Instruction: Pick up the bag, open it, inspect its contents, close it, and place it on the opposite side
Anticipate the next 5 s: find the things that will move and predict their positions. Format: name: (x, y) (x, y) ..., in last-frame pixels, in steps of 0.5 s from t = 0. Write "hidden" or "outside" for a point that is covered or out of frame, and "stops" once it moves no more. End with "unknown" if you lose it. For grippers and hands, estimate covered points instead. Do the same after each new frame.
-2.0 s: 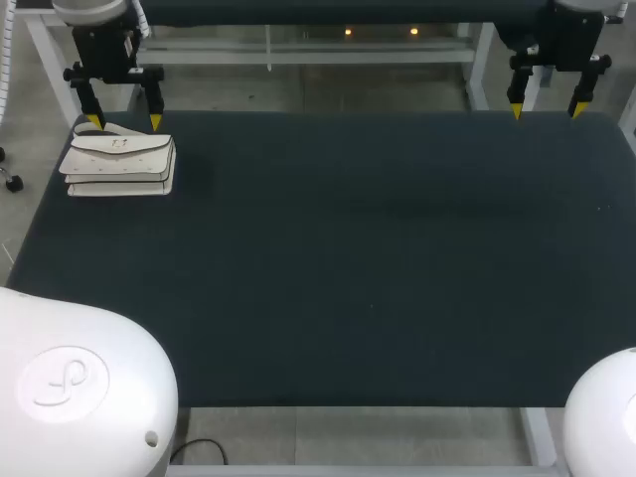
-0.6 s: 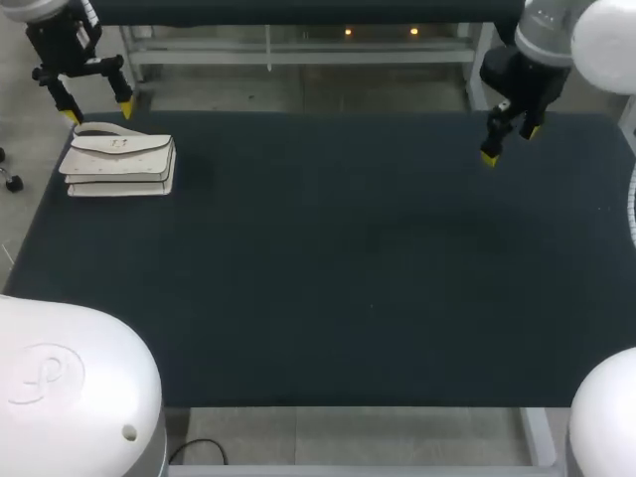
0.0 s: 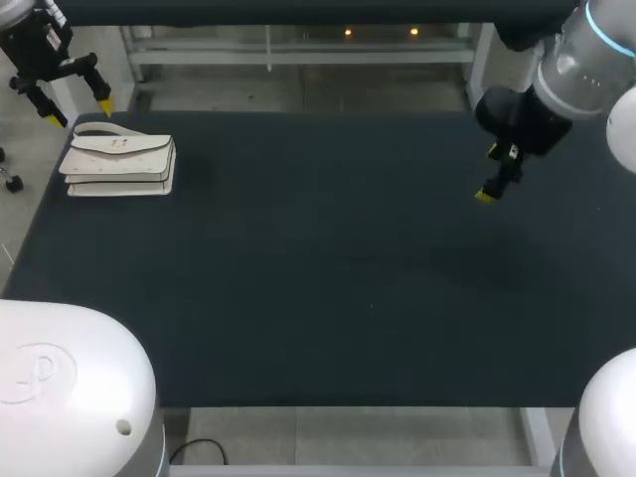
robot's left gripper: (83, 113) (81, 118) (75, 120) (64, 124) (54, 133) (45, 143) (49, 149) (60, 149) (75, 143) (90, 128) (92, 125)
robot's right gripper: (491, 173) (491, 181) (471, 210) (460, 210) (452, 207) stops

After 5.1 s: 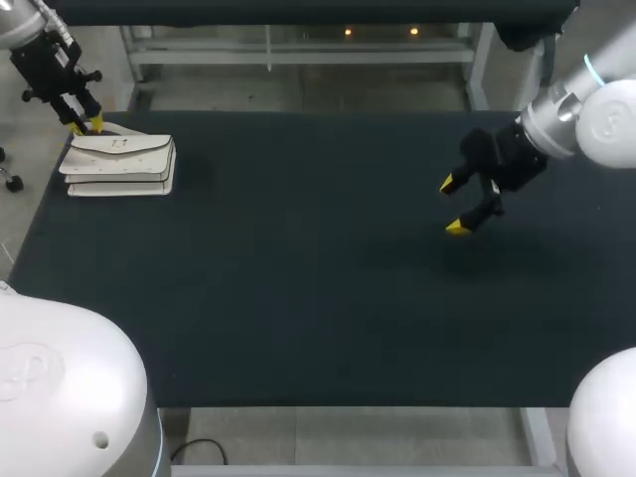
robot's left gripper: (89, 125) (60, 124) (48, 140) (46, 144) (58, 141) (61, 139) (65, 130) (56, 140) (48, 149) (52, 155) (63, 155)

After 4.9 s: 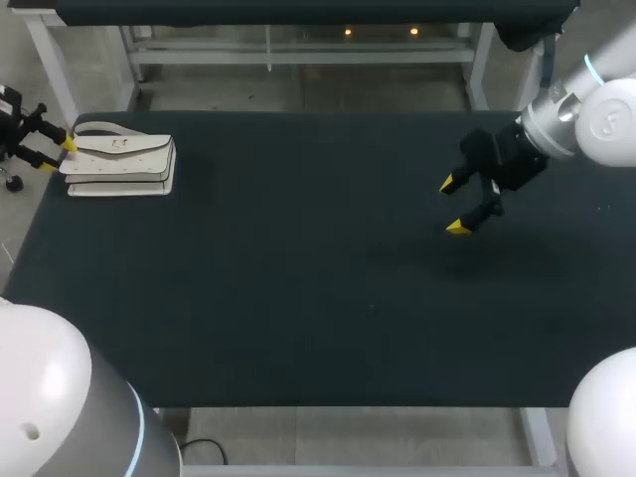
white handbag: (117, 163) (117, 163) (117, 163) (133, 167) (148, 171) (160, 174) (160, 174) (161, 174) (184, 180) (202, 185) (212, 190)
robot's left gripper: (62, 156) (65, 155) (66, 155) (73, 158) (100, 162) (102, 164) (104, 165) (109, 167) (130, 173) (149, 176) (153, 179)

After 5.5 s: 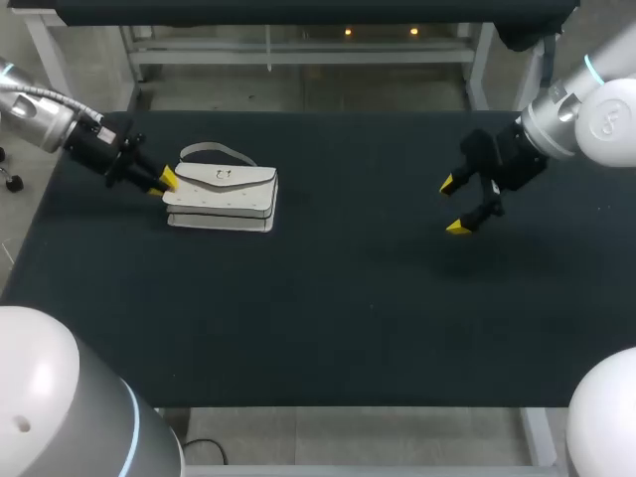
white handbag: (222, 194) (222, 194) (222, 194) (226, 195) (249, 202) (269, 208) (283, 209) (305, 211) (319, 212) (332, 213) (337, 214)
robot's left gripper: (167, 185) (164, 186) (171, 187) (173, 183) (188, 189) (221, 201) (226, 201) (258, 202) (280, 205) stops

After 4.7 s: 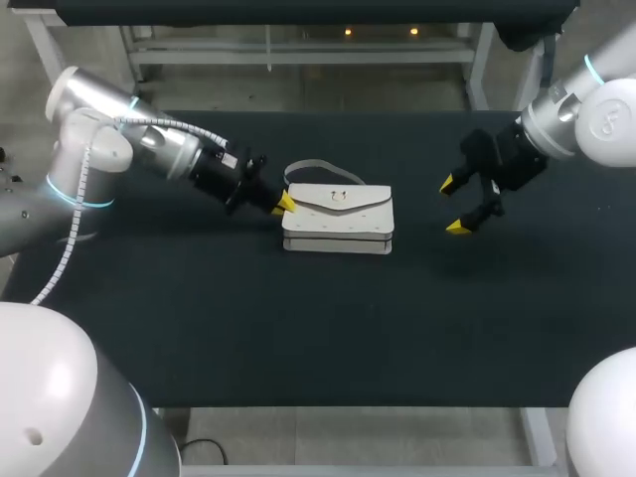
robot's left gripper: (287, 207) (279, 199) (261, 185) (249, 160) (246, 144) (244, 141) (255, 143) (261, 141) (272, 149) (282, 153) (290, 164)
robot's right gripper: (452, 207) (452, 207) (450, 193) (432, 185) (414, 191) (405, 194) (391, 196) (383, 216) (378, 220) stops

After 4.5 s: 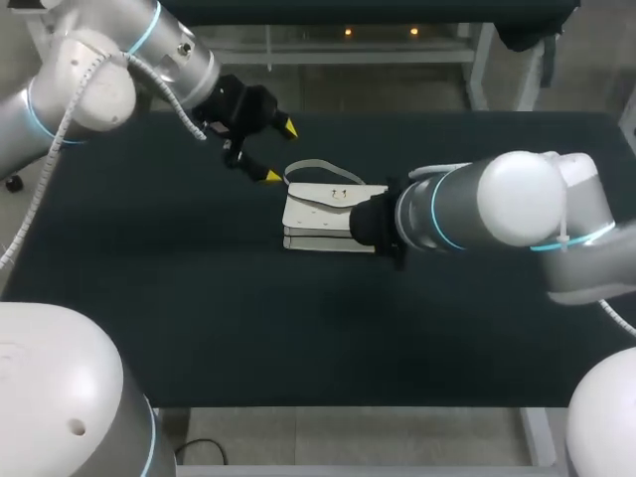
robot's left gripper: (282, 153) (290, 164) (292, 164) (292, 164) (295, 167) (305, 174) (314, 187) (322, 194) (325, 193) (322, 175) (315, 157)

